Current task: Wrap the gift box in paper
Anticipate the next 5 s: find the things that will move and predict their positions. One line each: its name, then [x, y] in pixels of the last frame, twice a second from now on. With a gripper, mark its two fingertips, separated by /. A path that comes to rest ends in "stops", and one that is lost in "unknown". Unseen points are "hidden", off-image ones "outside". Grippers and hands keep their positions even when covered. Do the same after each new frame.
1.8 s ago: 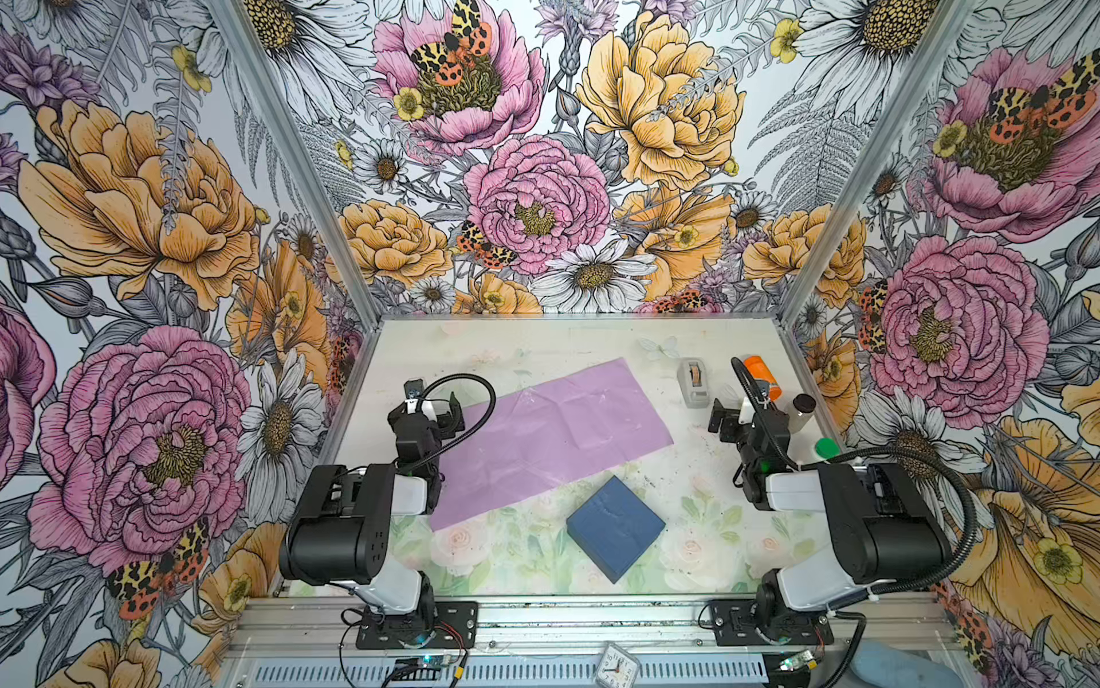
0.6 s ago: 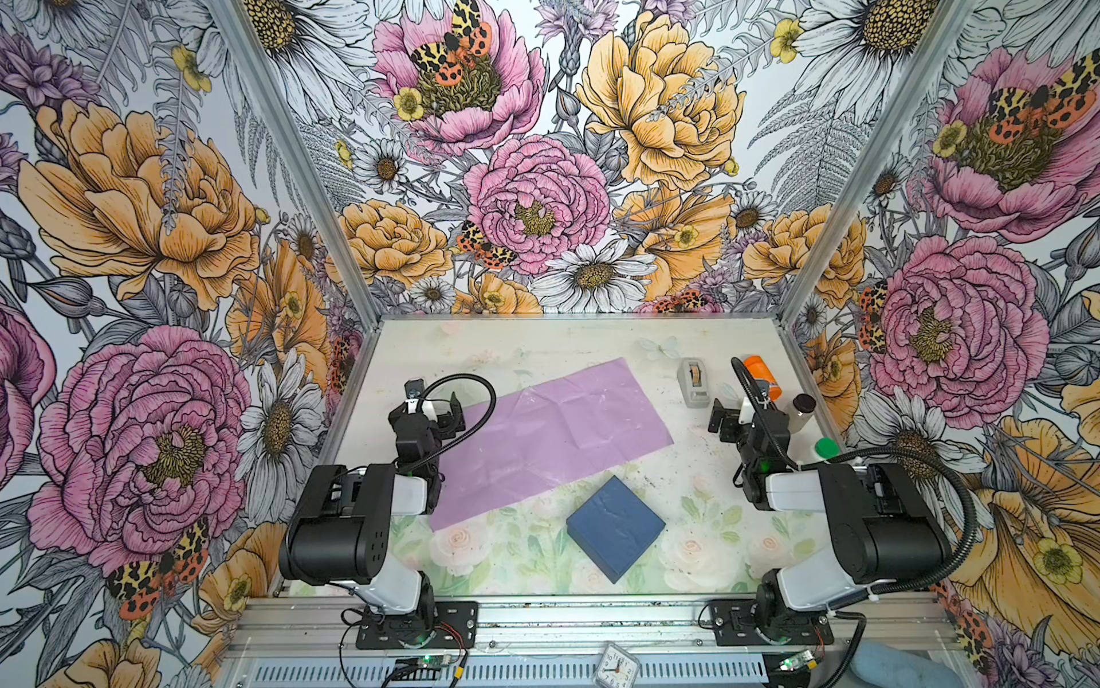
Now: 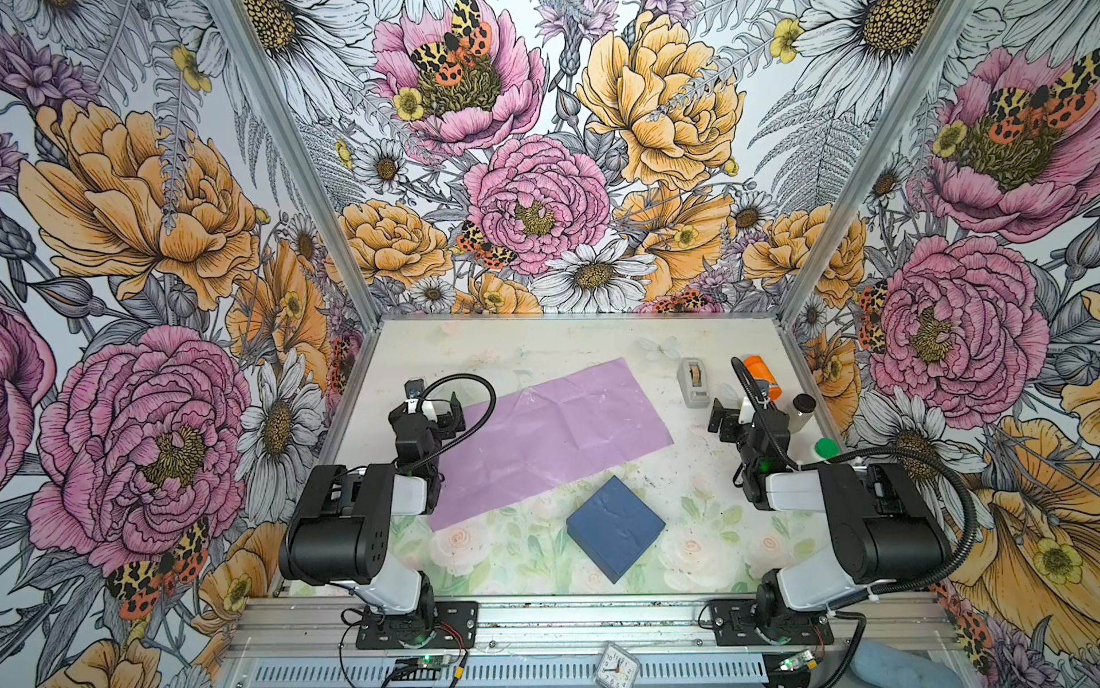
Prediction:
purple and pink wrapping paper: [538, 439] [538, 439] [538, 439] [538, 439] [542, 439] [549, 433] [557, 426] stops
robot's left gripper: [411, 401]/[453, 395] [410, 359]/[456, 352] [388, 432]/[427, 405] [397, 455]/[428, 424] [402, 464]/[429, 434] [423, 459]/[447, 434] [440, 412]/[463, 392] [447, 394]/[477, 378] [549, 469]/[581, 467] [567, 507]/[599, 507] [575, 528]/[606, 532]
robot's right gripper: [717, 401]/[761, 405] [733, 367]/[780, 374] [650, 387]/[691, 388] [601, 414]/[637, 416] [605, 419]/[641, 423] [619, 424]/[656, 434] [644, 406]/[679, 421] [653, 445]/[683, 463] [635, 529]/[667, 548] [624, 541]/[656, 560] [620, 508]/[649, 526]

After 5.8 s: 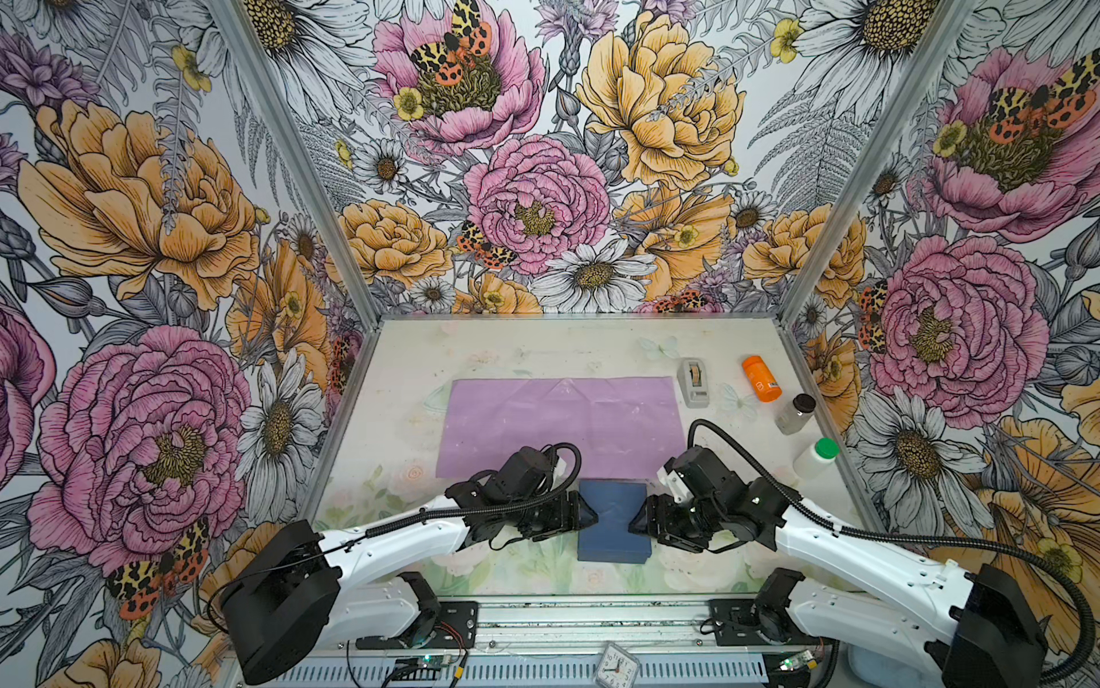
blue gift box: [614, 521] [614, 521] [613, 520] [611, 514] [607, 494] [591, 449] [578, 439] [565, 439] [564, 439] [564, 437] [563, 427]
robot's left gripper: [570, 526]/[596, 518] [576, 529]/[595, 522] [581, 528]/[596, 524] [578, 522]/[593, 519] [573, 502]/[588, 497] [559, 457]/[573, 452] [546, 424]/[559, 418] [530, 418]/[549, 408] [531, 439]/[548, 430] stops
robot's right gripper: [631, 528]/[658, 539] [623, 525]/[646, 532] [629, 525]/[644, 530] [630, 516]/[643, 522] [625, 492]/[639, 497] [612, 449]/[625, 454] [599, 415]/[612, 420] [591, 404]/[610, 412] [575, 433]/[596, 442] [579, 434]/[593, 440] [579, 417]/[592, 422]

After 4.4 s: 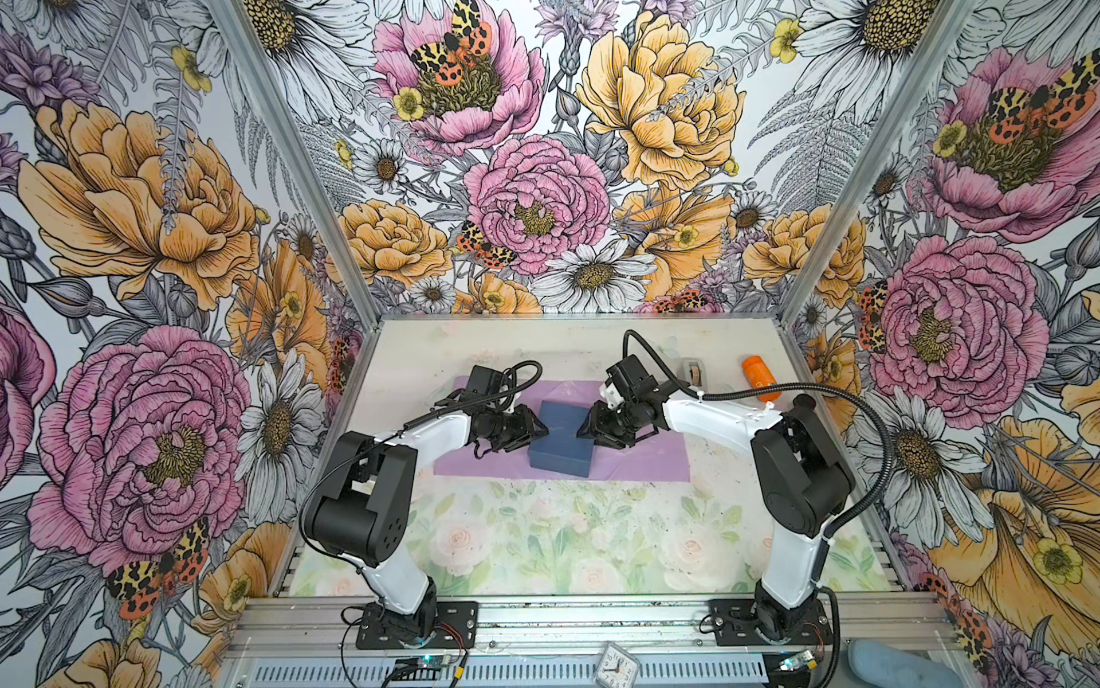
blue gift box: [564, 439] [564, 430] [562, 416] [560, 412] [561, 415] [563, 415] [564, 414] [568, 412] stops
robot's left gripper: [536, 439]/[548, 433] [535, 435]/[547, 428] [535, 424]/[547, 416] [533, 419]/[545, 411] [533, 422]/[545, 414] [533, 421]/[545, 414] [539, 418]/[551, 412] stops
robot's right gripper: [578, 435]/[592, 441] [579, 421]/[592, 426] [578, 403]/[591, 409] [576, 399]/[589, 404] [576, 401]/[588, 406] [576, 403]/[588, 408] [579, 405]/[598, 411] [652, 404]/[672, 416] [682, 458]/[701, 477] [663, 428]/[679, 445] [669, 410]/[682, 421]

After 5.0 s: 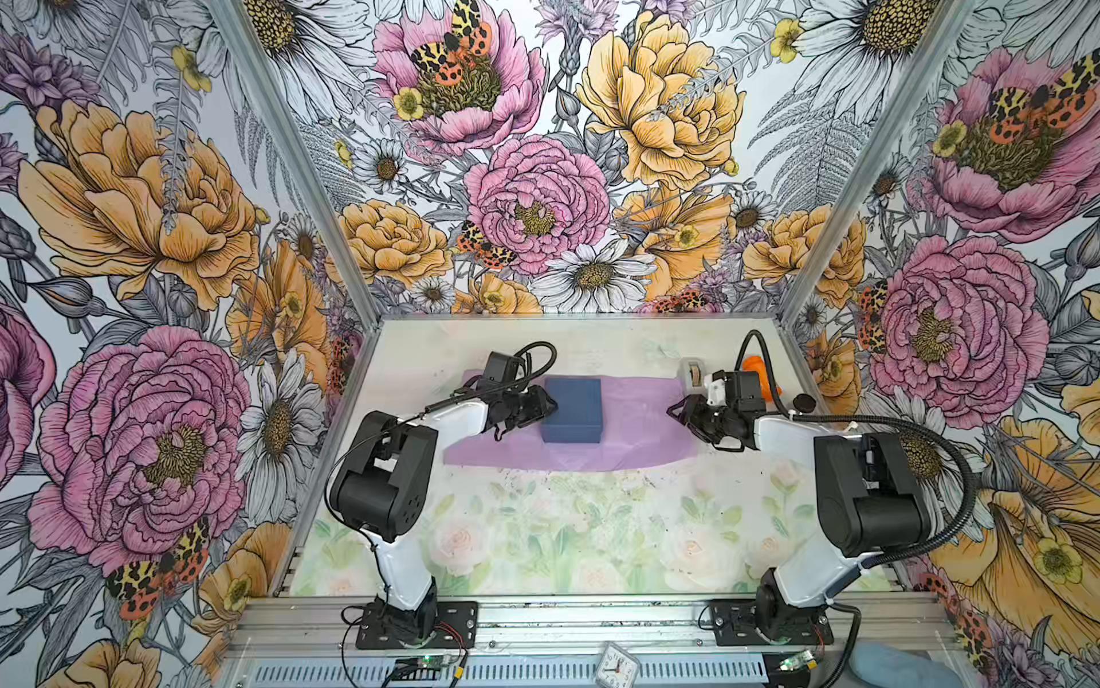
purple and pink wrapping paper: [576, 420] [576, 420] [567, 418] [553, 418] [544, 418] stops
robot's left gripper: [544, 413]/[557, 408] [544, 413]/[556, 408] [543, 414]/[555, 409] [541, 415]/[554, 410] [541, 415]/[553, 410] [522, 417]/[538, 407] [518, 402]/[534, 390] [527, 391]/[543, 378] [540, 395]/[557, 384] [545, 399]/[556, 393] [543, 400]/[555, 394]
robot's right gripper: [669, 411]/[682, 421] [676, 427]/[677, 427] [652, 395]/[652, 396] [618, 383]/[618, 383] [585, 388]/[585, 388] [576, 395]/[576, 395] [568, 404]/[568, 404] [560, 410]/[572, 410] [551, 408]/[573, 408] [576, 392]/[600, 395] [594, 393]/[620, 399]

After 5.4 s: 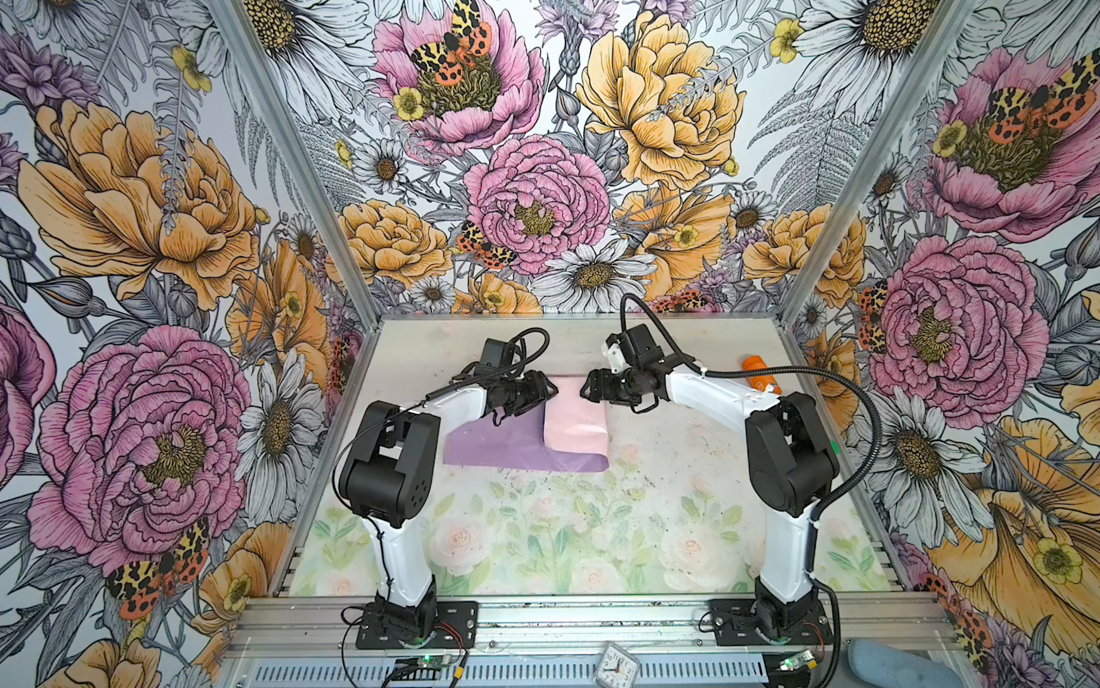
purple and pink wrapping paper: [536, 421] [534, 421] [534, 421] [562, 432] [562, 432] [562, 432] [562, 432] [562, 432] [563, 432] [566, 432] [581, 428]
blue gift box: [576, 413] [574, 413] [574, 413] [602, 427] stops
robot's left gripper: [540, 400]/[557, 391] [541, 405]/[552, 399] [545, 404]/[553, 400] [570, 415]/[579, 410] [522, 413]/[540, 401] [454, 476]/[471, 455] [465, 484]/[477, 467] [476, 468]/[486, 453] [478, 452]/[479, 451] [502, 455]/[502, 454] [544, 419]/[545, 419]
robot's right gripper: [582, 393]/[606, 396] [577, 397]/[602, 398] [585, 393]/[612, 397] [608, 409]/[635, 414] stops

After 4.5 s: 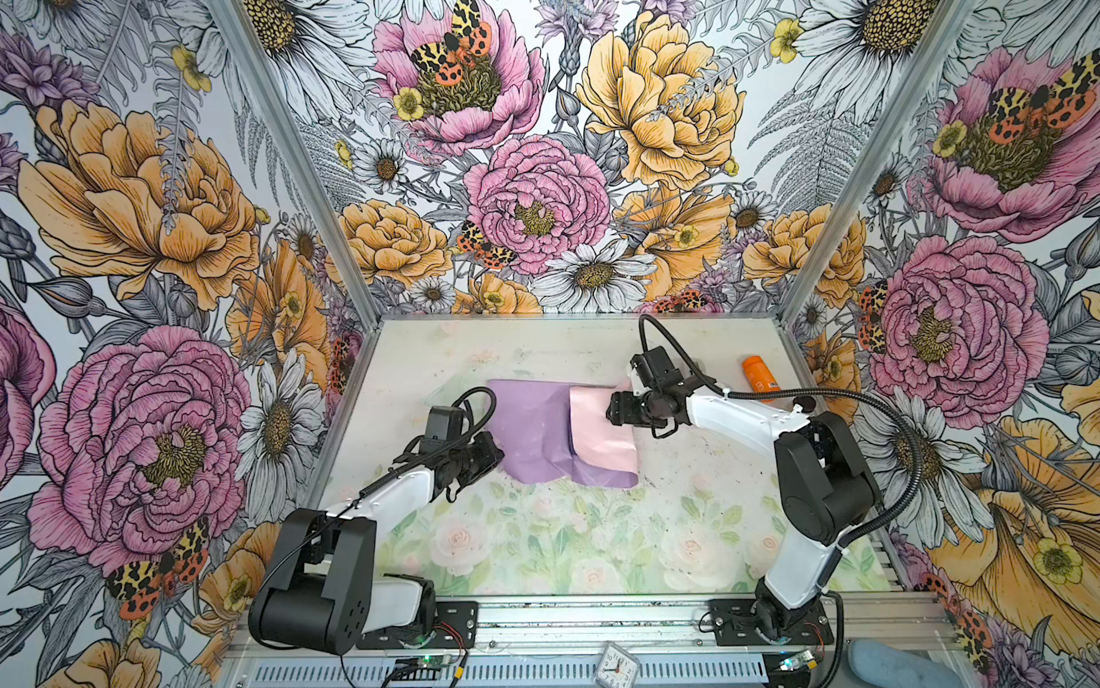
purple and pink wrapping paper: [566, 432] [581, 428] [593, 425] stops
robot's left gripper: [502, 455]/[502, 454] [544, 419]/[545, 419] [589, 427]/[589, 427] [595, 452]/[595, 452] [598, 455]/[598, 455] [597, 449]/[608, 452] [538, 411]/[558, 402] [549, 428]/[570, 417] [556, 428]/[577, 418] [569, 422]/[590, 413] [563, 422]/[585, 412]

